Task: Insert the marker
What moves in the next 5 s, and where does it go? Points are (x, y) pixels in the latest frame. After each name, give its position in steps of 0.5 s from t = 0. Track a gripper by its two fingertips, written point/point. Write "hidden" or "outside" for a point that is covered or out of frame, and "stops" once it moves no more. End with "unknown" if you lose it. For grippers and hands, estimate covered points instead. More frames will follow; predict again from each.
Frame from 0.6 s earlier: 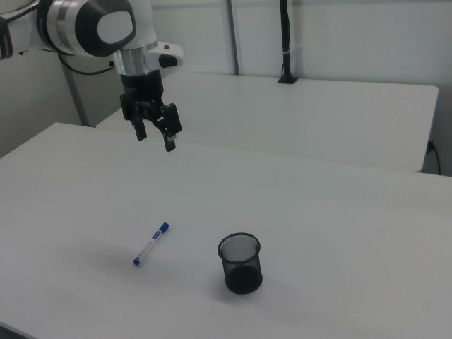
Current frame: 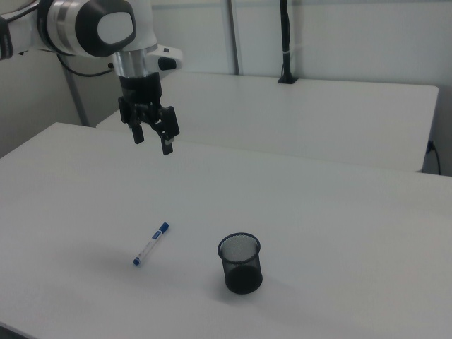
blue and white marker: (151, 244) (151, 244) (151, 244) (149, 243) (146, 243) (144, 242) (161, 218) (178, 193) (201, 183) (226, 193) (235, 209)
gripper: (168, 153)/(142, 143) (168, 155)/(141, 145) (172, 159)/(145, 149) (171, 197)/(143, 190) (159, 230)/(135, 224) (156, 238)/(150, 236) (163, 215)/(157, 213) (184, 176)/(178, 173) (215, 170)/(209, 167) (250, 183)/(243, 180) (268, 194)/(260, 190)

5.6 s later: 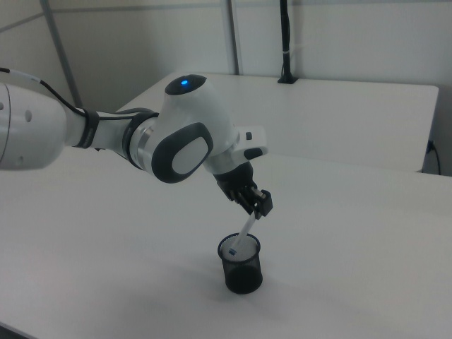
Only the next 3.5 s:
blue and white marker: (246, 229) (245, 238) (245, 247) (245, 255) stops
gripper: (262, 217)/(255, 214) (261, 227)/(253, 223) (268, 233)/(246, 222) (270, 221)/(241, 208) (227, 167)/(197, 156) (187, 149)/(156, 140) (170, 145)/(139, 138) (167, 145)/(137, 138)

